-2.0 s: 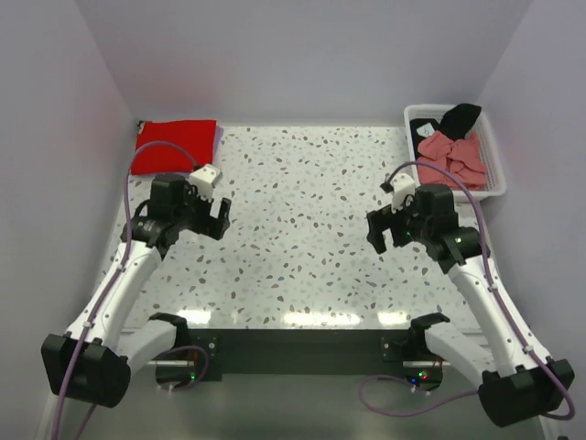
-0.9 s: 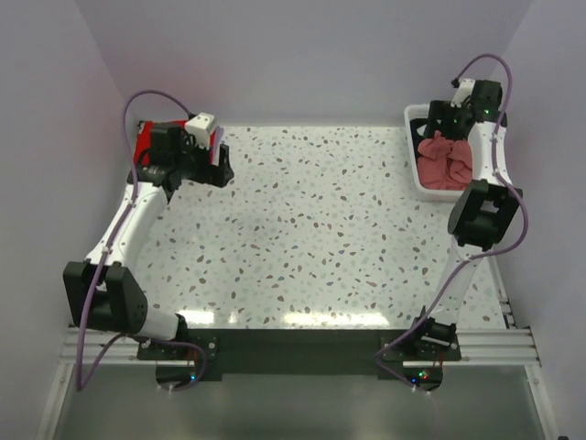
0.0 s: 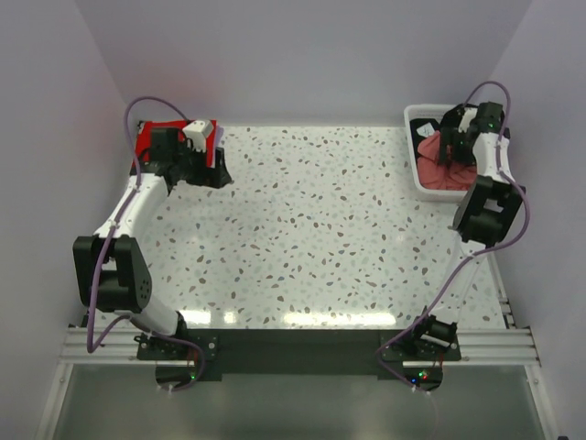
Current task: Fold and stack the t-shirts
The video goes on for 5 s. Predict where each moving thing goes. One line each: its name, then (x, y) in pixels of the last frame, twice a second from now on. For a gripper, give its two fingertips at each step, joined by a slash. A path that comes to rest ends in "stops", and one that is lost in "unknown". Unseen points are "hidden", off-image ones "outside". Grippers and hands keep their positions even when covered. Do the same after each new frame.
salmon pink t-shirt: (451, 161) (450, 162) (460, 131) (467, 93) (408, 95) (316, 195) (293, 220) (293, 220) (287, 225) (269, 242) (273, 247)
robot's left gripper: (205, 174)/(230, 179) (205, 177)/(230, 182) (197, 177)/(224, 183) (187, 175)/(216, 180) (186, 174)/(214, 178) (196, 179)/(221, 189) (242, 202)/(258, 219) (243, 210)/(260, 223) (251, 225)/(251, 225) (186, 254)/(195, 258) (182, 196)/(197, 204)
robot's right gripper: (439, 163)/(465, 165) (451, 165)/(452, 165) (487, 94)/(487, 94) (519, 10)/(520, 10) outside (336, 137)/(358, 129) (342, 207)/(360, 202) (335, 216)/(349, 212) (341, 212)/(341, 212) (367, 236)/(369, 235) (366, 226)/(375, 219)

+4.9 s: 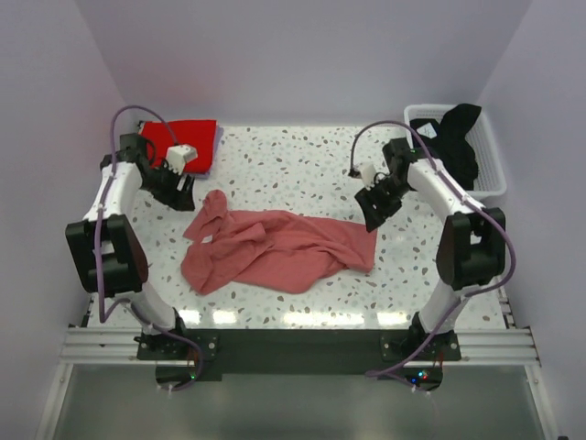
salmon pink t-shirt: (273, 247) (273, 247) (274, 248) (274, 246) (273, 229) (272, 261) (272, 263) (272, 263) (270, 261) (258, 202) (266, 154)
robot's left gripper: (180, 200)/(195, 209) (187, 189)/(203, 197) (210, 207)/(225, 214) (219, 213)/(221, 214) (176, 175)/(176, 175) (145, 275)/(157, 280) (189, 212)/(202, 219) (212, 221)/(228, 231) (224, 225)/(226, 226) (183, 156)/(183, 156) (134, 94)/(134, 94)
robot's right gripper: (368, 231)/(377, 223) (366, 231)/(375, 223) (372, 228)/(373, 227) (373, 228)/(373, 228) (390, 207)/(390, 207) (397, 250)/(397, 250) (392, 248)/(392, 248) (393, 244)/(393, 244) (392, 241)/(392, 240) (384, 195)/(384, 195) (408, 117)/(408, 116)

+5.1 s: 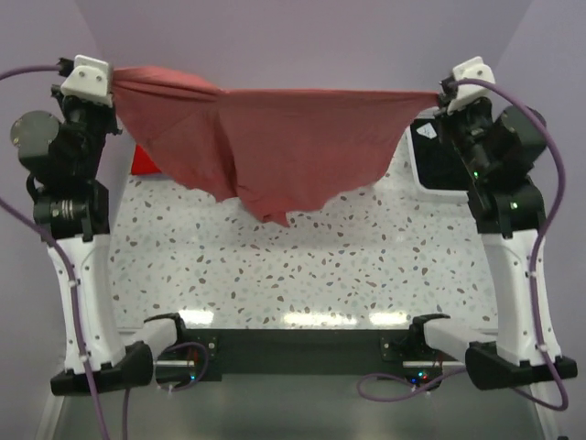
salmon pink t-shirt: (268, 140) (273, 163) (292, 214) (297, 244) (295, 233) (296, 236) (302, 253) stops
robot's left gripper: (104, 79)/(104, 79) (10, 83)/(10, 83) (88, 113)/(88, 113) (189, 164)/(189, 164) (196, 137)/(196, 137) (197, 162)/(197, 162) (208, 217)/(208, 217) (212, 241)/(212, 241) (209, 224)/(209, 224) (208, 230)/(214, 235) (224, 215)/(235, 225)
robot's right gripper: (441, 94)/(442, 94) (541, 86)/(541, 86) (473, 99)/(474, 99) (386, 156)/(386, 156) (377, 140)/(377, 140) (372, 155)/(372, 154) (386, 168)/(386, 168) (381, 178)/(381, 178) (383, 182)/(383, 182) (386, 195)/(386, 191) (387, 186)/(390, 175)

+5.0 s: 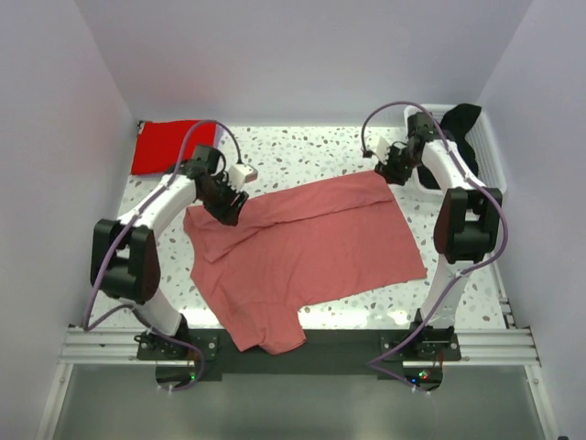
salmon pink t-shirt: (303, 253) (303, 253) (303, 253) (303, 253) (303, 251) (302, 245) (302, 236) (304, 214) stops
robot's left gripper: (226, 214)/(237, 224) (242, 214)/(251, 221) (255, 220)/(258, 223) (278, 250)/(281, 255) (234, 223)/(239, 227) (199, 229)/(205, 232) (212, 188)/(218, 191) (222, 164)/(226, 167) (213, 160)/(223, 172) (208, 257)/(213, 272) (221, 271)/(223, 289)
robot's right gripper: (387, 184)/(390, 173) (385, 188)/(387, 183) (386, 189)/(388, 184) (385, 189)/(388, 184) (379, 190)/(381, 184) (364, 199)/(366, 194) (383, 194)/(385, 189) (389, 188)/(392, 182) (383, 195)/(396, 178) (399, 274)/(405, 261) (395, 275)/(400, 264)

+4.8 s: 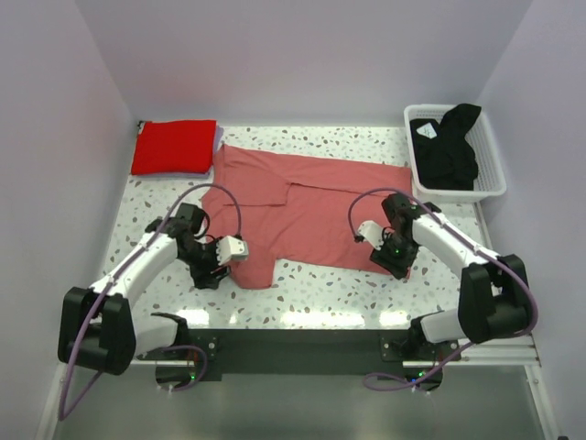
robot's left gripper: (215, 270)/(218, 287) (221, 271)/(222, 274) (223, 247)/(223, 247) (235, 229)/(237, 233) (225, 227)/(231, 233) (199, 228)/(205, 236) (219, 240)/(224, 247) (237, 242)/(242, 250) (239, 252)/(240, 254) (227, 262)/(227, 262) (208, 290)/(209, 297)
robot's right gripper: (397, 278)/(402, 266) (370, 260)/(374, 249) (316, 266)/(317, 249) (267, 281)/(266, 258) (245, 283)/(245, 273) (255, 256)/(255, 256) (280, 240)/(280, 240) (279, 234)/(279, 234) (280, 234)/(280, 234) (279, 243)/(279, 243) (284, 300)/(285, 290)

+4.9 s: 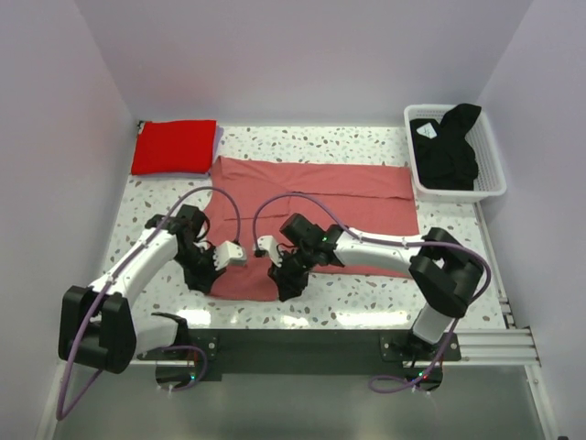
robot's left gripper: (209, 290)/(210, 292) (213, 259)/(216, 268) (212, 248)/(215, 252) (205, 245)/(210, 258) (206, 261)/(210, 277) (215, 271)/(216, 288) (216, 274)/(216, 274) (205, 276)/(205, 276) (199, 255)/(199, 255) (209, 219)/(209, 219) (215, 202)/(215, 202)
robot's right gripper: (280, 300)/(282, 292) (335, 262)/(339, 253) (381, 262)/(385, 253) (397, 277)/(401, 264) (404, 285)/(407, 273) (407, 276)/(408, 276) (405, 273)/(405, 273) (409, 270)/(409, 270) (411, 269)/(411, 269) (409, 241)/(409, 241) (404, 228)/(404, 228)

